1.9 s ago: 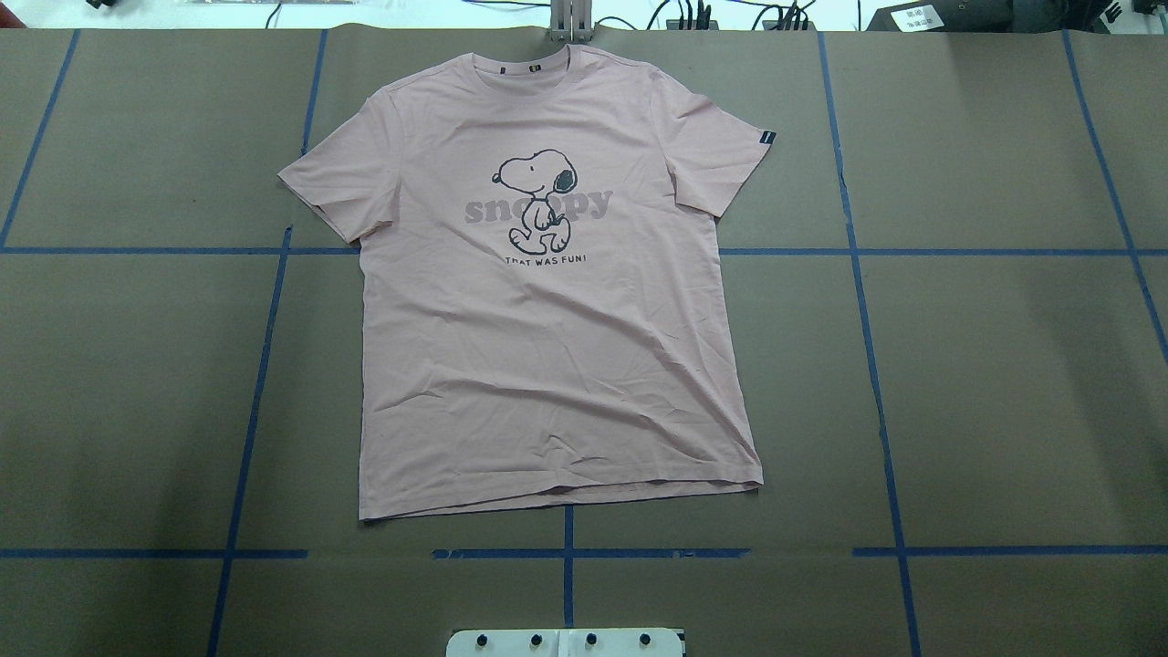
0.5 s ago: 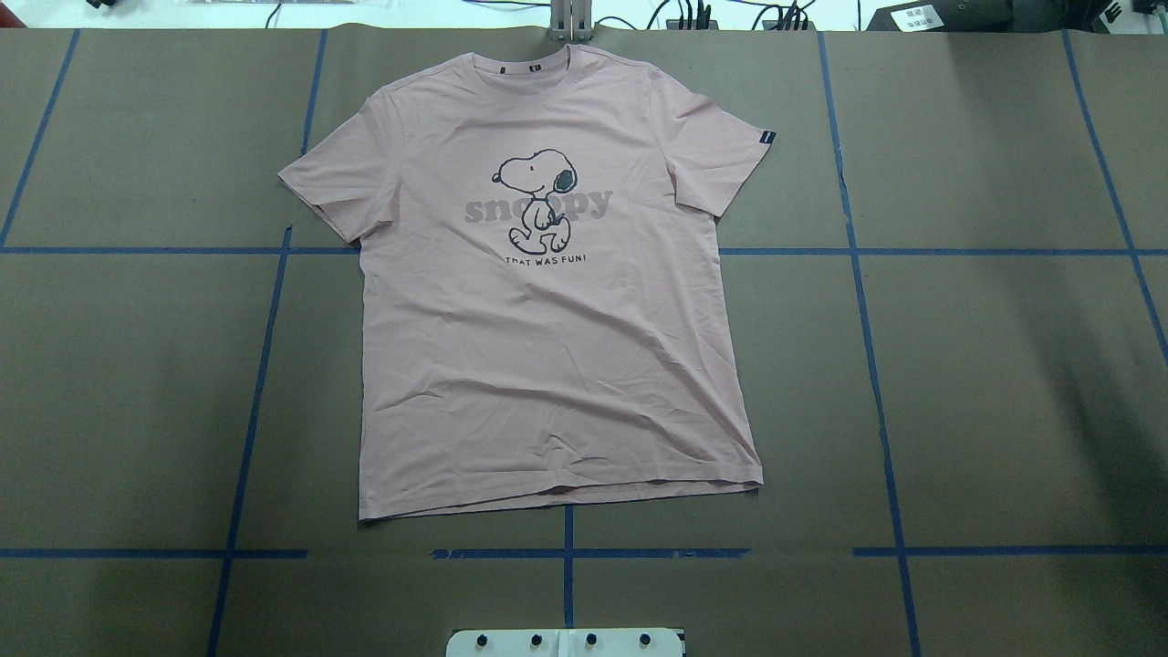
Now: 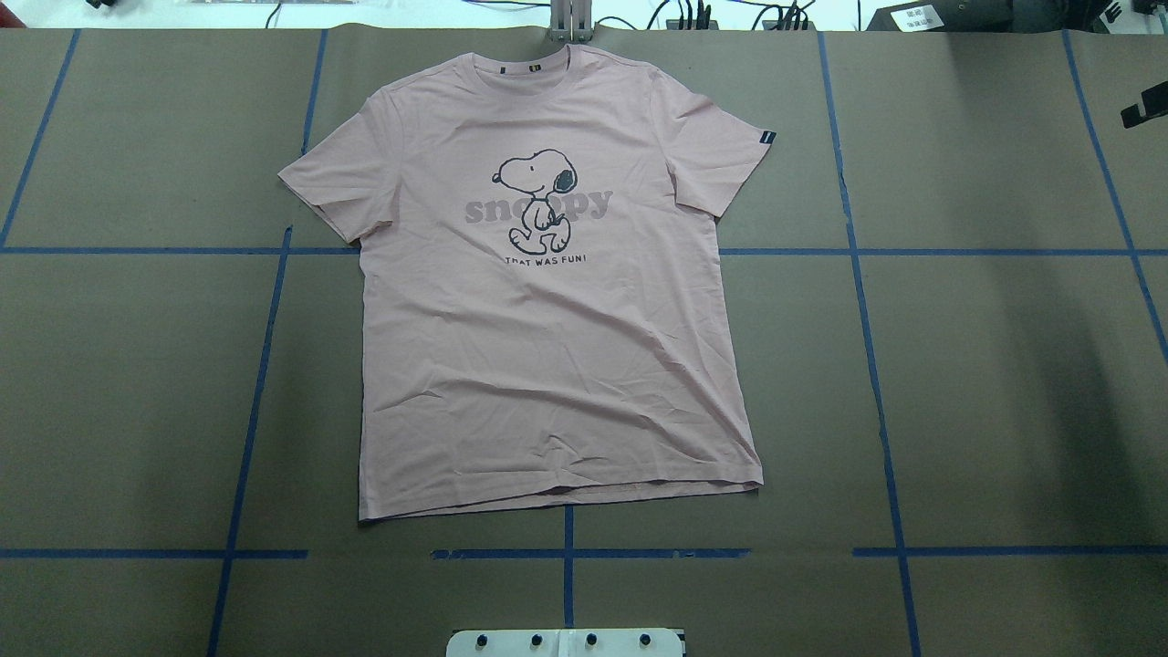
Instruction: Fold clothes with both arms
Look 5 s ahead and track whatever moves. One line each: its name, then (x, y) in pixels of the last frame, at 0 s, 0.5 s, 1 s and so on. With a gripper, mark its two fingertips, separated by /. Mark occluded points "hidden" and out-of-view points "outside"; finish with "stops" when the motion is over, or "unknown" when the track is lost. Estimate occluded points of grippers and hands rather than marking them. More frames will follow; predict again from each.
robot's left gripper: outside (88, 70)/(140, 88) (165, 91)/(213, 101) stops
robot's right gripper: (1126, 123)/outside (1023, 81)/(1086, 79) (881, 61)/(943, 65) (776, 89)/(826, 96) (750, 112)/(790, 120) (751, 126)/(786, 132) (751, 131)/(783, 137) (750, 135)/(776, 140) (760, 134)/(761, 134) (718, 100)/(719, 101) (635, 118)/(636, 118)

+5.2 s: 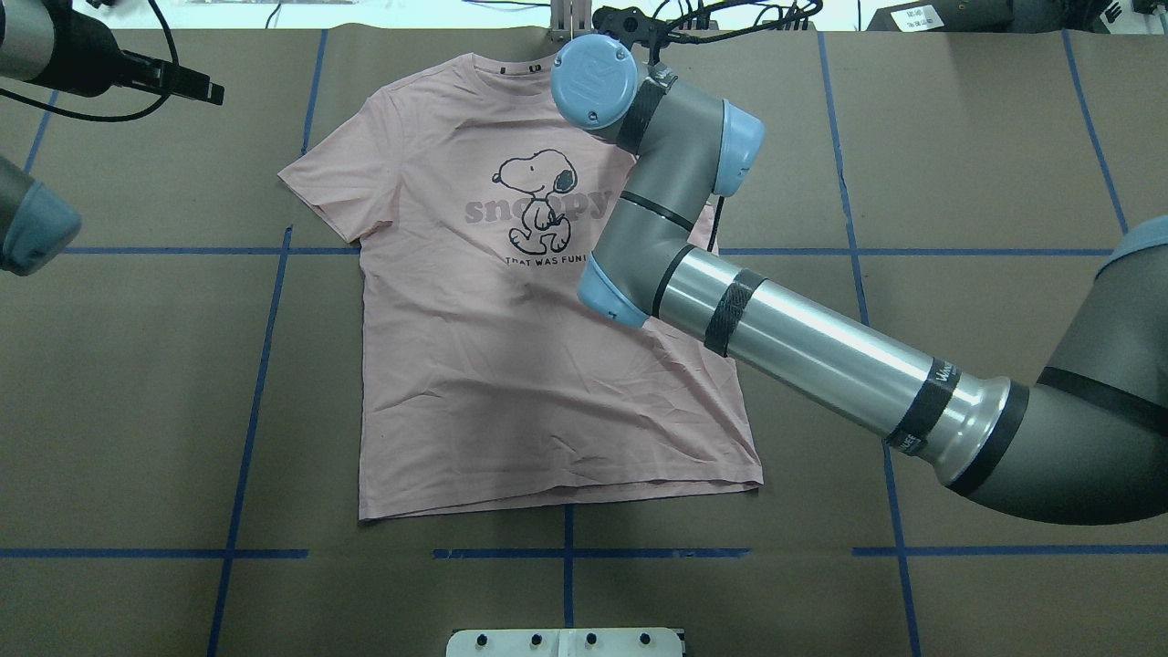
robot's left gripper: (166, 83)/(221, 96) (165, 86)/(225, 100) (196, 108)/(248, 115) (240, 134)/(285, 134) (262, 154)/(304, 155) (273, 166)/(308, 167) (288, 173)/(301, 174) (306, 168)/(306, 168) (361, 142)/(362, 142) (426, 137)/(427, 137) (444, 149)/(480, 150)
robot's right gripper: (622, 125)/(624, 125) (601, 105)/(644, 114) (703, 76)/(769, 78) (798, 84)/(861, 79) (804, 86)/(866, 81) (804, 85)/(867, 79) (805, 83)/(868, 78) (805, 83)/(868, 78) (805, 84)/(868, 79) (804, 85)/(867, 79) (793, 89)/(856, 89)

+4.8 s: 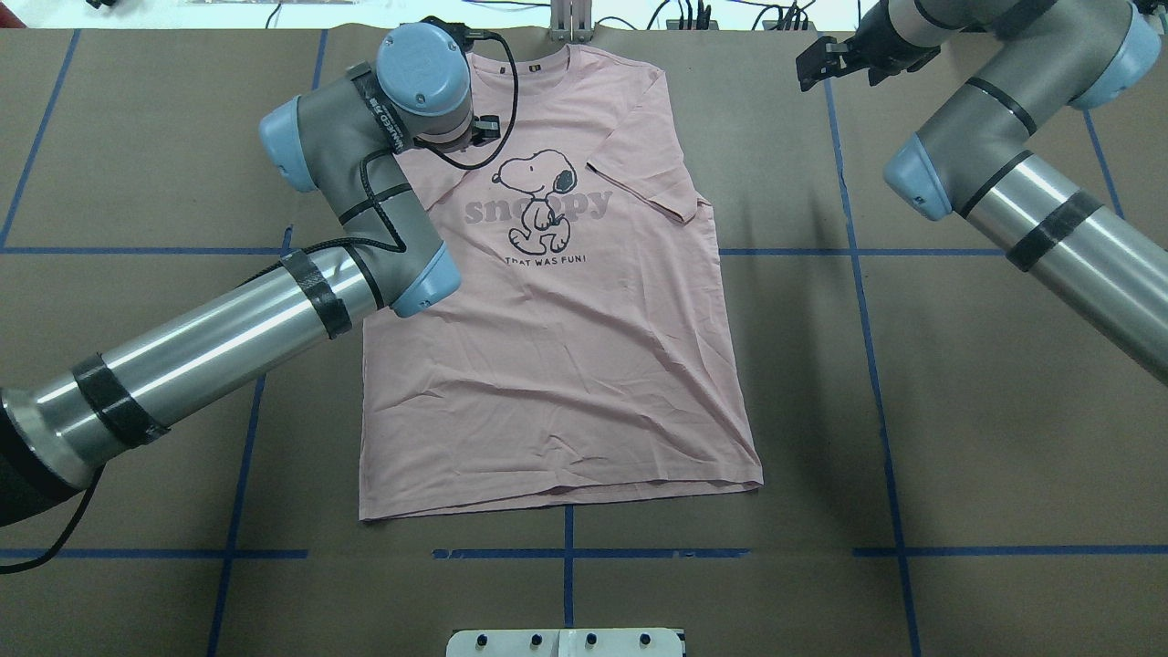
robot's left gripper: (444, 144)/(459, 144) (411, 169)/(477, 172) (381, 255)/(448, 260) (358, 398)/(425, 393) (361, 492)/(398, 481) (357, 503)/(394, 492) (355, 504)/(390, 494) (375, 509)/(378, 508) (379, 512)/(380, 512) (388, 514)/(389, 514) (396, 515)/(398, 514)
robot's right gripper: (803, 85)/(866, 81) (755, 124)/(819, 132) (719, 286)/(790, 304) (713, 414)/(778, 435) (719, 429)/(781, 451) (717, 429)/(781, 451) (718, 429)/(781, 451) (718, 429)/(781, 451) (711, 443)/(769, 465) (706, 459)/(757, 477) (728, 467)/(775, 483)

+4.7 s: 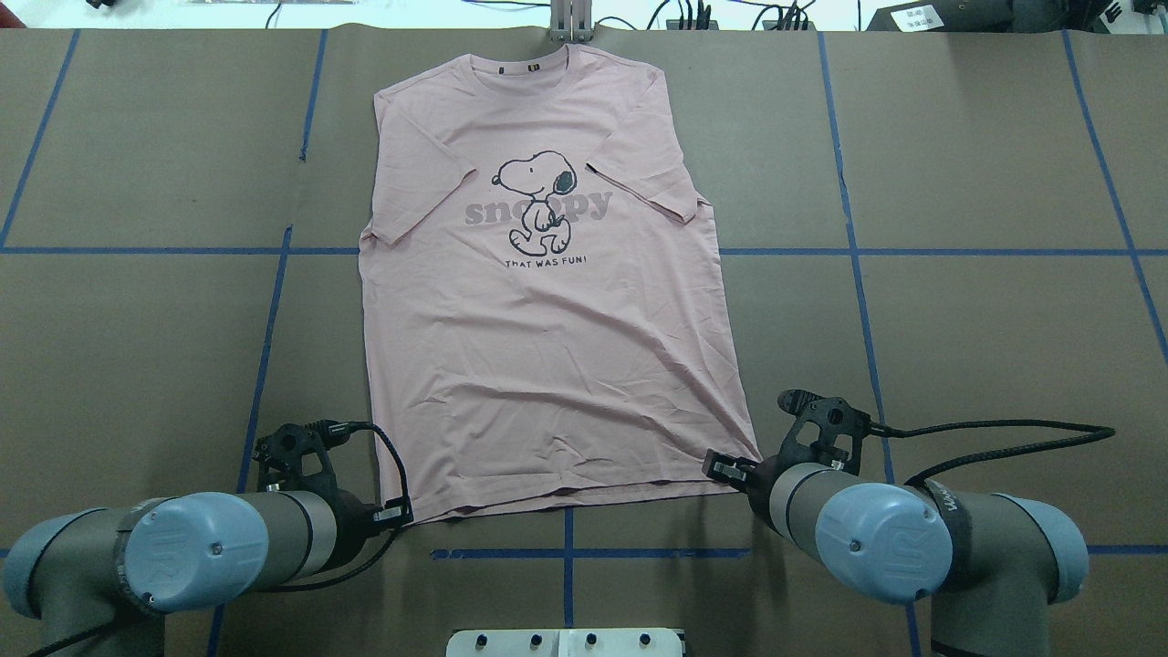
pink Snoopy T-shirt: (548, 288) (548, 288) (549, 288) (549, 288) (562, 337) (576, 387) (572, 351) (565, 319) (558, 304) stops
robot's left gripper: (391, 515)/(393, 514) (396, 514)/(398, 514) (397, 514)/(399, 513) (402, 514)/(404, 514) (391, 537)/(393, 536) (354, 492)/(356, 492) (381, 377)/(383, 377) (368, 263)/(370, 263) (356, 180)/(359, 180) (306, 141)/(361, 151) (295, 150)/(358, 164)
robot's right gripper: (717, 462)/(764, 479) (730, 470)/(775, 485) (741, 474)/(754, 478) (746, 471)/(747, 472) (797, 479)/(799, 480) (847, 493)/(849, 493) (762, 372)/(764, 372) (719, 259)/(721, 259) (700, 180)/(703, 181) (699, 139)/(748, 149) (716, 139)/(777, 149)

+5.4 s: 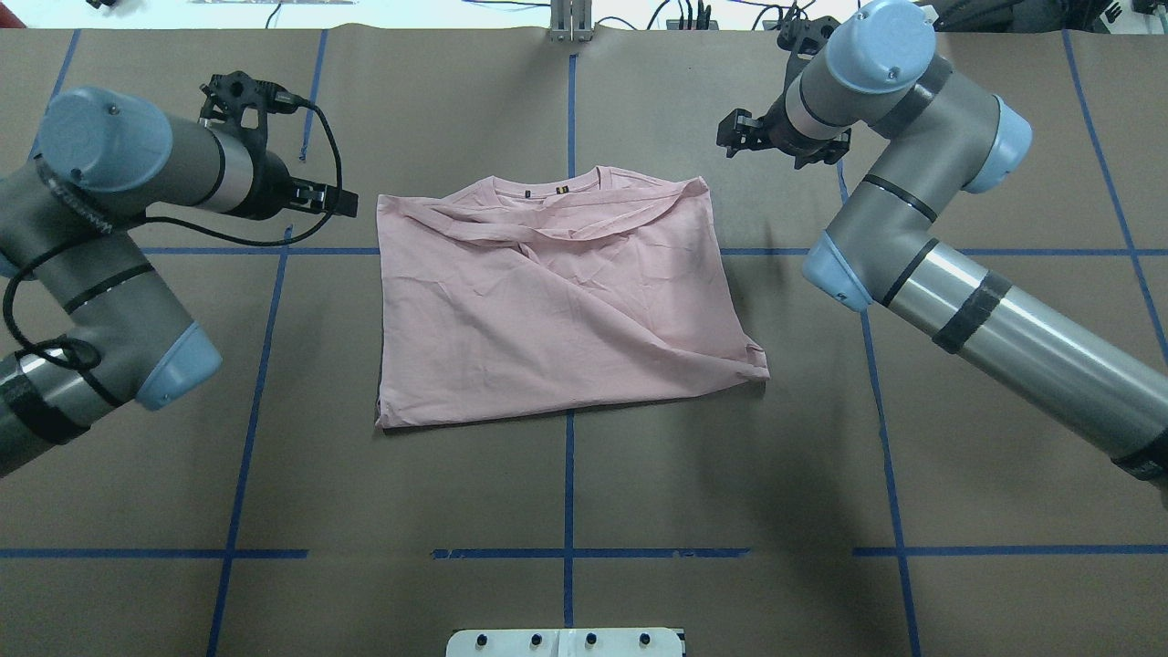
pink Snoopy T-shirt: (557, 301) (557, 301) (557, 301) (557, 301) (557, 301) (553, 302) (531, 291) (491, 268) (458, 244) (443, 224) (443, 224)
robot's left gripper: (293, 197)/(355, 209) (327, 307)/(389, 309) (377, 374)/(417, 371) (372, 392)/(411, 390) (379, 406)/(412, 405) (397, 411)/(398, 411) (346, 401)/(347, 402) (295, 259)/(296, 259) (315, 123)/(315, 124) (279, 87)/(306, 97) (255, 75)/(313, 96)
robot's right gripper: (731, 152)/(793, 163) (746, 164)/(809, 175) (746, 174)/(811, 184) (746, 175)/(811, 186) (746, 176)/(811, 186) (746, 178)/(811, 188) (743, 183)/(808, 192) (740, 187)/(805, 196) (736, 190)/(801, 199) (726, 188)/(790, 199) (654, 208)/(712, 234)

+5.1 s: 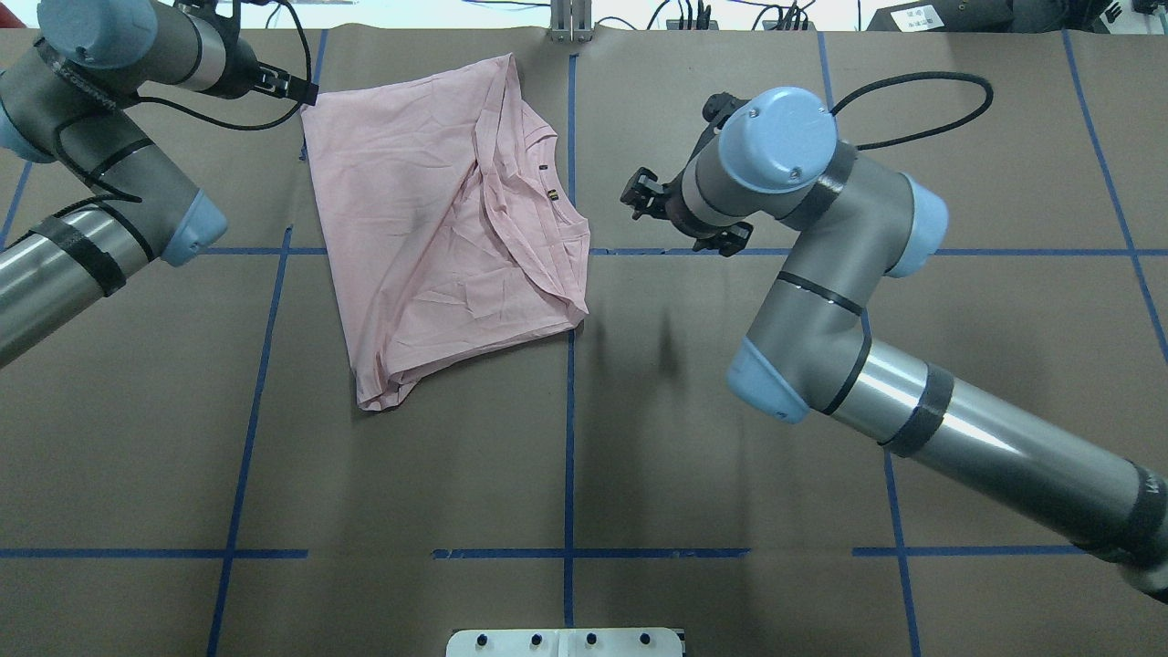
pink Snoopy T-shirt: (443, 224) (443, 224) (443, 224) (443, 224) (443, 224) (443, 224) (443, 224) (470, 243) (509, 293) (524, 327) (524, 327)
robot's left gripper: (256, 75)/(314, 95) (260, 83)/(318, 104) (268, 93)/(326, 112) (268, 97)/(326, 116) (265, 100)/(323, 119) (264, 101)/(322, 120) (264, 100)/(322, 119) (267, 97)/(326, 116) (282, 112)/(340, 126) (311, 229)/(371, 234) (336, 402)/(403, 394)
robot's right gripper: (639, 215)/(694, 244) (568, 268)/(612, 297) (545, 292)/(583, 318) (546, 307)/(581, 330) (551, 312)/(580, 330) (559, 319)/(572, 327) (562, 319)/(563, 319) (601, 324)/(602, 325) (621, 406)/(622, 407) (620, 449)/(621, 450) (620, 449)/(621, 450)

